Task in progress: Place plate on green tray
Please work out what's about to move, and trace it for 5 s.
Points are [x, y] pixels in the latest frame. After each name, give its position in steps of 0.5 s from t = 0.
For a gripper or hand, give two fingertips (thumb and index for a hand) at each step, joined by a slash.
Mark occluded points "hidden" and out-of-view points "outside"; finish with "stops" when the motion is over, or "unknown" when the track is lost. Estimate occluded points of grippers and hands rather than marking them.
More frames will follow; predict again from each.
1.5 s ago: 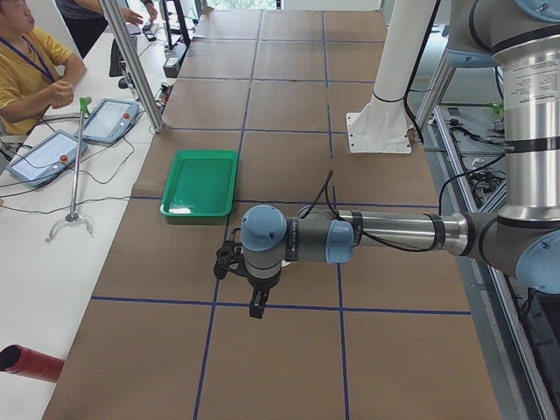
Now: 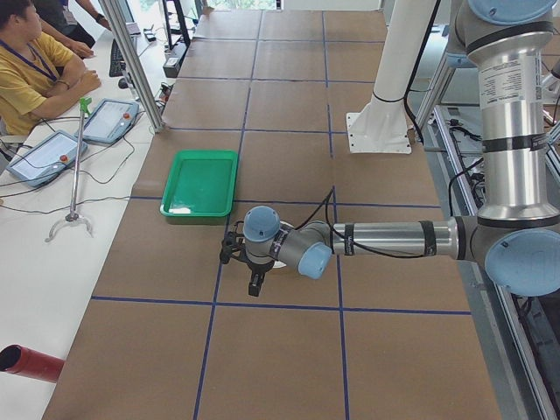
white plate with yellow utensil: [274, 247] [274, 247] [274, 247] [266, 233] [248, 204] [231, 175] [214, 170] [203, 177] [201, 182] stops
black robot gripper: [253, 296]/[255, 290] [260, 288]/[262, 281] [267, 281]/[269, 273] [261, 263]/[262, 255] [239, 233]/[240, 227] [216, 204]/[218, 199] [199, 195]/[201, 191] [189, 197]/[191, 193] [191, 203]/[194, 198] [199, 214]/[202, 209] [207, 226]/[210, 221]
yellow-shirted person's left-side hand: [91, 72]/[99, 80] [90, 71]/[98, 79] [89, 70]/[97, 78] [76, 63]/[83, 68] [51, 49]/[54, 48] [26, 35]/[25, 28] [20, 31]/[18, 20] [25, 32]/[25, 21] [31, 39]/[38, 28] [28, 41]/[32, 31] [26, 43]/[27, 33]
dark-shirted person's left-side hand: [89, 50]/[93, 55] [96, 52]/[99, 58] [103, 54]/[105, 61] [106, 56]/[108, 63] [103, 58]/[107, 65] stops

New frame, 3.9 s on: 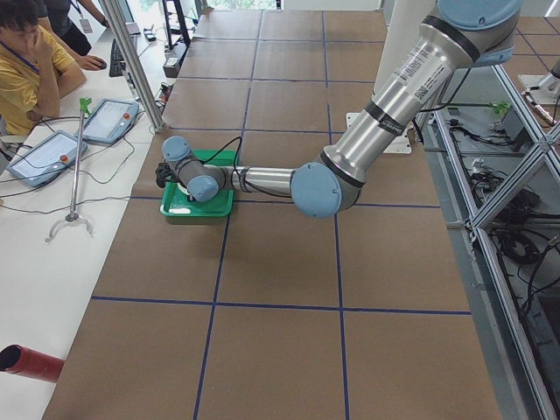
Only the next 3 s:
black robot gripper: [190, 201]/[193, 196] [198, 213]/[201, 208] [206, 224]/[209, 219] [217, 243]/[220, 237] [241, 290]/[244, 284] [247, 305]/[249, 298] [247, 311]/[249, 304]
yellow-shirted person's left-side hand: [32, 39]/[39, 28] [29, 40]/[33, 31] [26, 42]/[28, 33] [23, 45]/[23, 36] [20, 50]/[18, 42] [18, 53]/[16, 45] [16, 55]/[15, 47]

